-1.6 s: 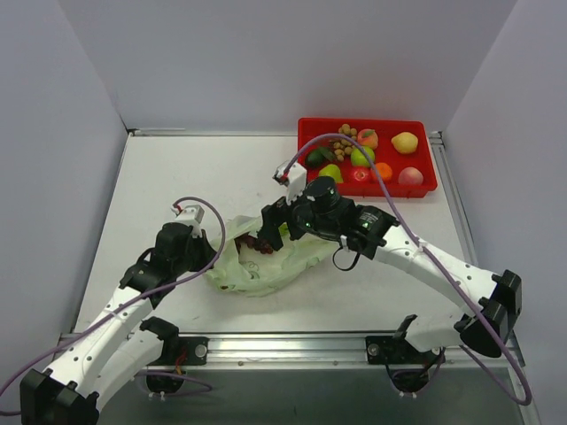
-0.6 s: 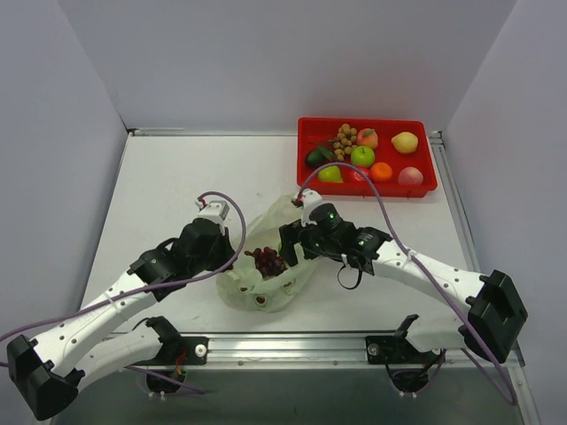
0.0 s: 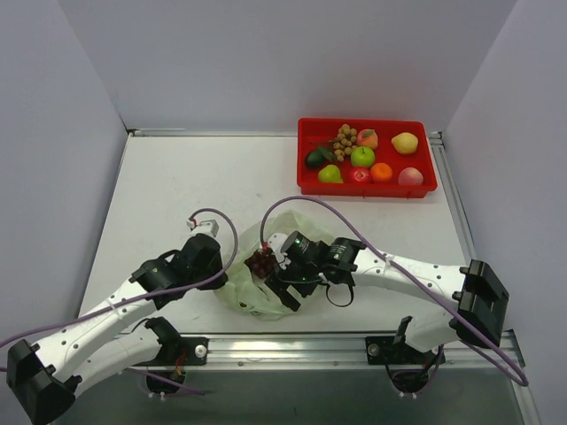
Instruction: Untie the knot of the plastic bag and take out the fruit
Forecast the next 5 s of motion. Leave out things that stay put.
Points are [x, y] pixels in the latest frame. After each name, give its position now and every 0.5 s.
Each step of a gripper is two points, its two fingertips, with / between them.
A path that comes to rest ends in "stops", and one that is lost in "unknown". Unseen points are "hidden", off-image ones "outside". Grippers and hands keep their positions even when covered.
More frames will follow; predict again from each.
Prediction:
light green plastic bag: [271, 266] [273, 254] [275, 241] [276, 237] [275, 240] [269, 241] [270, 238] [268, 235] [269, 238] [270, 242] [271, 243]
dark red grape bunch: [261, 263] [264, 251] [266, 240] [267, 236] [267, 239] [261, 241] [253, 244] [254, 245] [253, 246] [258, 247] [274, 224]
robot's left gripper: [225, 277]/[225, 277] [232, 239]/[232, 239] [199, 217]/[224, 211] [230, 238]/[261, 237] [233, 253]/[243, 253] [220, 255]/[220, 255] stops
robot's right gripper: [284, 304]/[301, 279] [278, 286]/[297, 264] [267, 260]/[291, 242] [278, 254]/[305, 243] [283, 250]/[311, 244] [284, 251]/[312, 245] [245, 250]/[269, 233] [246, 244]/[267, 229] [255, 242]/[258, 240] [256, 239]/[258, 236] [254, 219]/[257, 216]

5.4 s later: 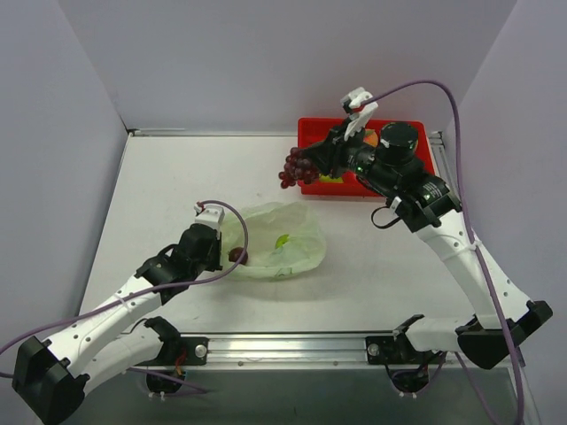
dark red grape bunch: [299, 167] [368, 140] hidden [388, 164] [388, 164] [388, 164] [388, 164] [388, 164] [388, 164] hidden hidden
small green apple: [283, 243] [283, 243] [283, 243] [280, 243] [277, 238] [277, 236] [276, 237] [276, 230] [309, 185] [339, 172] [338, 178]
dark purple round fruit: [237, 256] [237, 256] [237, 257] [243, 241] [276, 219] hidden hidden [288, 230] stops
green pear: [330, 174] [330, 174] [330, 174] [330, 174] [330, 174] [330, 174] [330, 174] [330, 174] hidden [324, 174] [316, 174]
robot's left gripper: [218, 252]/[218, 252] [218, 252]/[218, 252] [218, 253]/[218, 253] [225, 223]/[225, 223] [232, 249]/[232, 249] [228, 256]/[228, 256] [227, 256]/[227, 256] [224, 250]/[224, 250] [222, 248]/[222, 248] stops
robot's right gripper: [303, 150]/[307, 148] [369, 123]/[375, 123] [330, 154]/[358, 150] [279, 230]/[300, 218] [274, 246]/[295, 235] [260, 237]/[282, 222] [272, 247]/[286, 237] [262, 237]/[275, 225] [304, 175]/[322, 168] [329, 153]/[359, 151] [283, 190]/[307, 173]

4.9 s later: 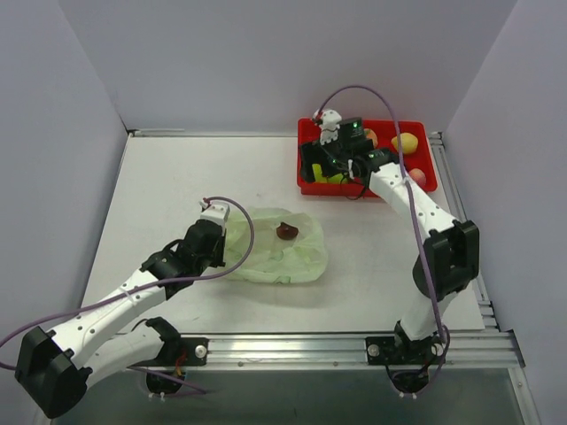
light green plastic bag: [275, 246] [273, 248] [267, 258] [272, 253] [273, 251] [271, 249] [271, 250] [271, 251] [270, 240] [268, 239] [259, 240]
dark purple round fruit: [287, 231] [284, 235] [268, 255] [247, 264] [251, 264] [253, 262] [253, 261] [252, 258] [259, 239] [283, 196] hidden
robot's left gripper: [220, 247]/[220, 247] [220, 247]/[220, 247] [222, 246]/[222, 246] [223, 247]/[223, 247] [223, 247]/[223, 247] [223, 247]/[223, 247] [223, 247]/[223, 247] [223, 247]/[223, 247] [218, 246]/[218, 246] [215, 246]/[215, 246] [204, 242]/[204, 242]
robot's right gripper: [299, 174]/[326, 162] [274, 222]/[292, 199] [276, 227]/[277, 225] [281, 230]/[289, 220] [266, 219]/[287, 202] [251, 254]/[272, 243] [242, 260]/[269, 253] [243, 265]/[261, 259] [246, 250]/[262, 239] [278, 190]/[293, 183] [323, 152]/[342, 152]

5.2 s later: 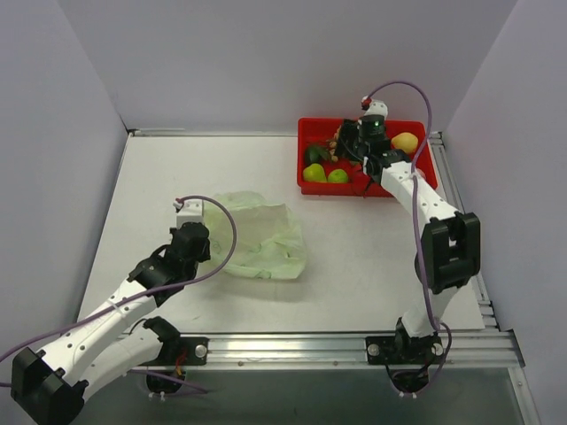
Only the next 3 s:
light green plastic bag: [252, 236] [247, 233] [229, 233] [215, 237] [209, 241] stops
robot's left gripper: [197, 239]/[197, 239] [191, 239]/[191, 239] [168, 246]/[168, 246] [149, 251]/[171, 243] [115, 250]/[151, 242] [70, 269]/[104, 256] [71, 270]/[105, 254]
robot's right gripper: [337, 147]/[358, 150] [342, 158]/[374, 162] [389, 174]/[427, 182] [419, 224]/[458, 234] [440, 238]/[481, 250] [438, 246]/[480, 255] [433, 247]/[475, 253]

